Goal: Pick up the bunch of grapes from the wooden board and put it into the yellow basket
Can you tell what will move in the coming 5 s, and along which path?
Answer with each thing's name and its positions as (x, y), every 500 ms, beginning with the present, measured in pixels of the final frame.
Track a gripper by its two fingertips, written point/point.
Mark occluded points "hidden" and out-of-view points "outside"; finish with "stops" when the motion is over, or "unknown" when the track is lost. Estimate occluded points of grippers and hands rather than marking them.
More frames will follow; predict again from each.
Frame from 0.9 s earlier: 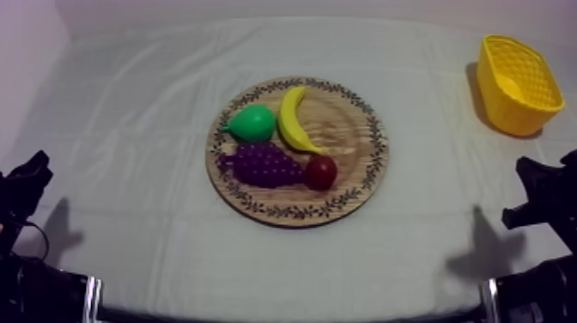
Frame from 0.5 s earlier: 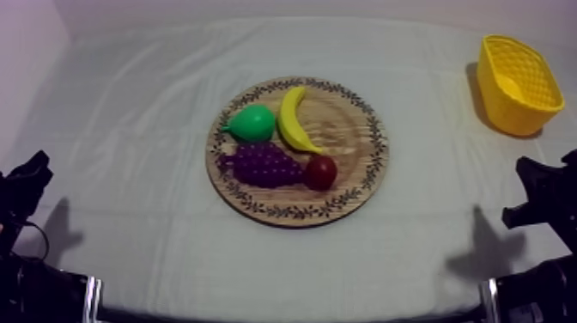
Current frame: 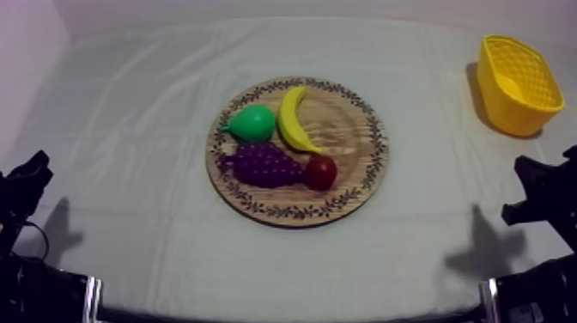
purple grape bunch: (263, 165) (263, 165) (263, 165) (263, 165) (263, 165) (263, 165) (263, 165) (263, 165) (265, 164) (295, 138) (376, 77)
small red apple: (320, 172) (320, 172) (320, 172) (320, 172) (320, 172) (320, 172) (320, 172) (320, 172) (322, 173) (322, 173) (309, 177)
robot's right gripper: (529, 168)/(529, 168) (531, 114)/(531, 113) (483, 43)/(483, 43) (382, 44)/(382, 43) (338, 89)/(339, 85) (315, 118)/(332, 64) (297, 155)/(311, 101) (281, 175)/(295, 126) (276, 181)/(288, 140) (304, 159)/(313, 122) (381, 100)/(401, 68)

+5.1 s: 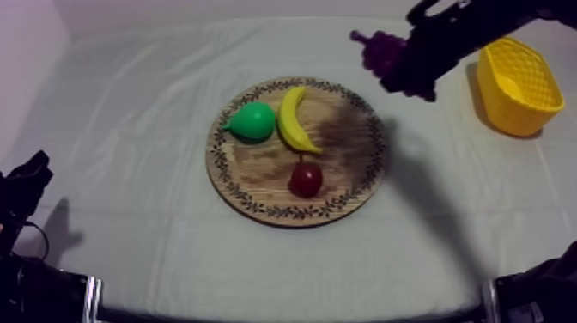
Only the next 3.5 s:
purple grape bunch: (395, 63) (475, 32) (506, 67) (510, 83) (510, 88) hidden hidden (511, 90)
small red apple: (306, 179) (315, 172) (322, 175) stops
robot's right gripper: (397, 90)/(420, 61) (471, 44)/(501, 35) (508, 45)/(543, 43) (505, 44)/(545, 41) (506, 54)/(524, 50) (509, 123)/(512, 122) (511, 178)/(511, 178) (523, 169)/(524, 169)

